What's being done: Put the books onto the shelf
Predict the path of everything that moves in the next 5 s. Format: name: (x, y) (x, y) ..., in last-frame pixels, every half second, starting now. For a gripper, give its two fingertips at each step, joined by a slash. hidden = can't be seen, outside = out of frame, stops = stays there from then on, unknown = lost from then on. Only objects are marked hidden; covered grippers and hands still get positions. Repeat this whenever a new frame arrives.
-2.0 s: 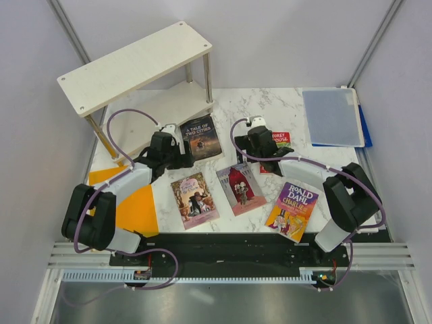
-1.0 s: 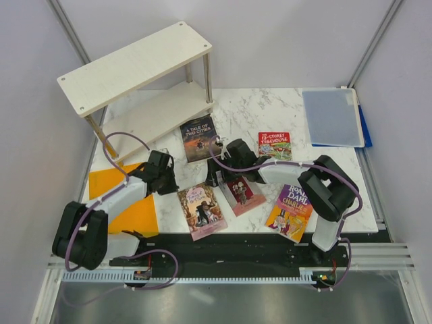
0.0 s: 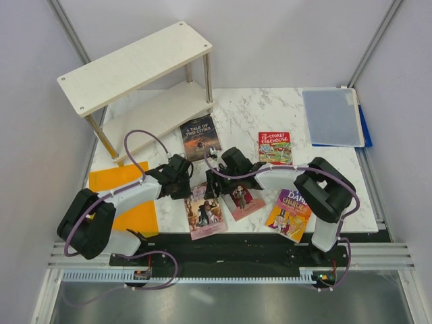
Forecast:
pink and brown illustrated book: (206, 211) (202, 211) (197, 207) (201, 203) (201, 202) (201, 203) (202, 196) (203, 175) (203, 154) (201, 147) (200, 150)
robot's left gripper: (189, 196)/(189, 196) (188, 195)/(188, 195) (175, 194)/(189, 192) (173, 174)/(192, 173) (182, 191)/(182, 191) (185, 195)/(185, 195) (186, 195)/(186, 195) (181, 193)/(189, 193) (175, 178)/(192, 175) (183, 172)/(198, 171) (191, 169)/(200, 168)
robot's right gripper: (205, 198)/(215, 194) (204, 197)/(209, 196) (201, 190)/(205, 189) (217, 147)/(217, 147) (201, 188)/(211, 182) (204, 198)/(214, 192) (200, 198)/(208, 195) (199, 193)/(199, 193) (205, 149)/(205, 149) (201, 143)/(201, 143) (200, 147)/(200, 147)

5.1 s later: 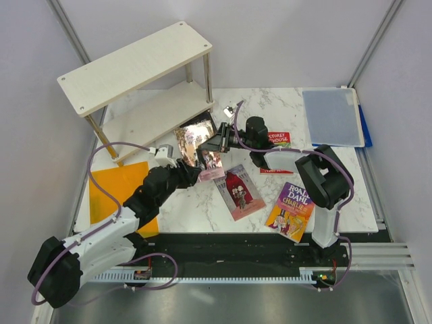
pink and brown illustrated book: (200, 151) (198, 150) (182, 101) (159, 33) (159, 15) (149, 34) (139, 50) (137, 53) (135, 55) stops
robot's left gripper: (191, 169)/(200, 168) (194, 166)/(194, 166) (186, 117)/(186, 117) (160, 52)/(160, 52) (161, 37)/(161, 37) (145, 53)/(145, 53) (140, 57)/(141, 50) (134, 62)/(136, 54) (128, 70)/(132, 62) (117, 74)/(129, 61) (151, 76)/(166, 70)
robot's right gripper: (200, 147)/(200, 147) (197, 145)/(199, 145) (206, 141)/(222, 136) (219, 155)/(237, 150) (226, 158)/(245, 152) (226, 160)/(245, 154) (226, 160)/(244, 154) (224, 161)/(243, 155) (223, 163)/(241, 157) (222, 165)/(239, 159) (226, 162)/(244, 156)

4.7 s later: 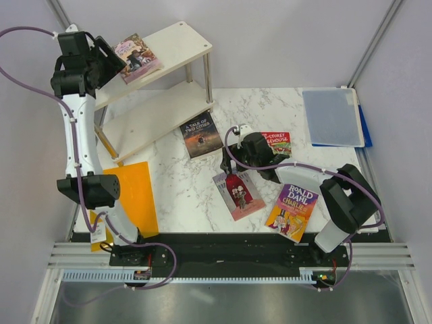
grey and red illustrated book: (239, 192) (239, 192) (239, 192) (242, 193) (240, 199) (237, 203) (233, 208) (228, 209) (223, 197) (217, 175) (212, 153)
robot's left gripper: (111, 75)/(125, 63) (188, 118)/(188, 118) (212, 182)/(212, 182) (227, 190)/(227, 190) (231, 194)/(231, 194) (231, 199)/(231, 199) (225, 201)/(225, 201) (220, 201)/(220, 201) (219, 201)/(219, 201) (188, 178)/(201, 177) (182, 166)/(196, 164)
robot's right gripper: (222, 165)/(240, 159) (234, 159)/(253, 155) (238, 173)/(257, 169) (234, 176)/(248, 173) (241, 178)/(242, 177) (237, 181)/(240, 180) (240, 187)/(242, 186) (232, 195)/(239, 195) (228, 202)/(228, 202) (223, 179)/(223, 179) (213, 142)/(213, 142)

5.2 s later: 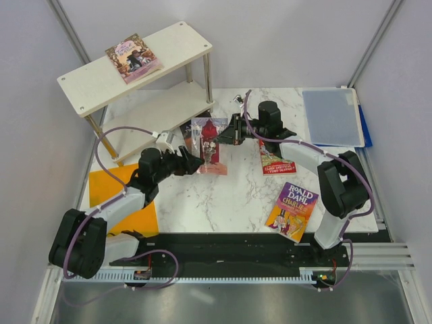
grey and red illustrated book: (210, 146) (209, 146) (183, 103) (139, 29) (127, 26) (129, 42) (131, 47) (132, 51) (132, 51) stops
robot's left gripper: (191, 159)/(203, 160) (204, 157)/(204, 157) (199, 124)/(199, 124) (153, 25)/(153, 25) (130, 43)/(130, 43) (130, 51)/(130, 51) (131, 59)/(132, 58) (127, 65)/(130, 49) (120, 58)/(124, 41) (118, 64)/(125, 45) (115, 70)/(125, 53)
robot's right gripper: (214, 140)/(214, 140) (214, 139)/(214, 139) (216, 136)/(229, 131) (216, 166)/(230, 159) (207, 192)/(220, 185) (204, 193)/(217, 186) (204, 194)/(216, 188) stops

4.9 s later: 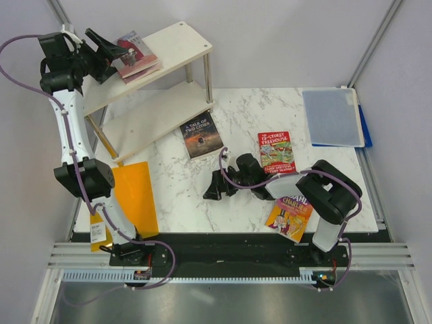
dark A Tale of Two Cities book: (201, 135) (201, 135) (201, 135) (201, 135) (200, 135) (199, 134) (198, 137) (200, 146) (202, 154) stops
robot's left gripper: (116, 68)/(125, 51) (106, 74)/(121, 58) (175, 93)/(176, 93) (195, 151)/(195, 151) (199, 142)/(199, 142) (200, 141)/(200, 141) (200, 141)/(200, 141) (200, 140)/(200, 140) (192, 156)/(203, 155) (176, 183)/(195, 178) (186, 184)/(200, 176)
robot's right gripper: (204, 196)/(216, 190) (204, 196)/(216, 190) (225, 166)/(241, 164) (224, 147)/(237, 148) (214, 140)/(222, 142) (209, 143)/(215, 145) (206, 139)/(212, 141) (210, 140)/(210, 140) (216, 156)/(216, 156) (223, 163)/(223, 163) (220, 157)/(220, 157)

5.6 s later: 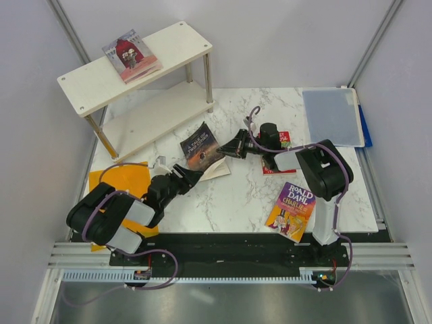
dark A Tale of Two Cities book: (204, 151) (207, 151) (210, 154) (212, 156) (214, 152) (217, 147) (215, 110) (176, 56) (130, 34) (125, 29) (121, 26)
robot's left gripper: (195, 177)/(202, 171) (198, 175)/(203, 171) (200, 175)/(205, 172) (205, 169)/(210, 166) (207, 171)/(209, 169) (207, 169)/(209, 168) (207, 132)/(210, 132) (170, 73)/(174, 72) (132, 53)/(133, 50) (130, 54)/(129, 51) (125, 49)/(124, 46)
robot's right gripper: (218, 151)/(218, 151) (223, 154)/(223, 154) (228, 165)/(228, 165) (228, 169)/(228, 169) (229, 170)/(229, 170) (224, 168)/(231, 170) (227, 168)/(240, 168) (225, 167)/(237, 166) (222, 166)/(234, 165) (221, 166)/(232, 165) (218, 167)/(229, 165)

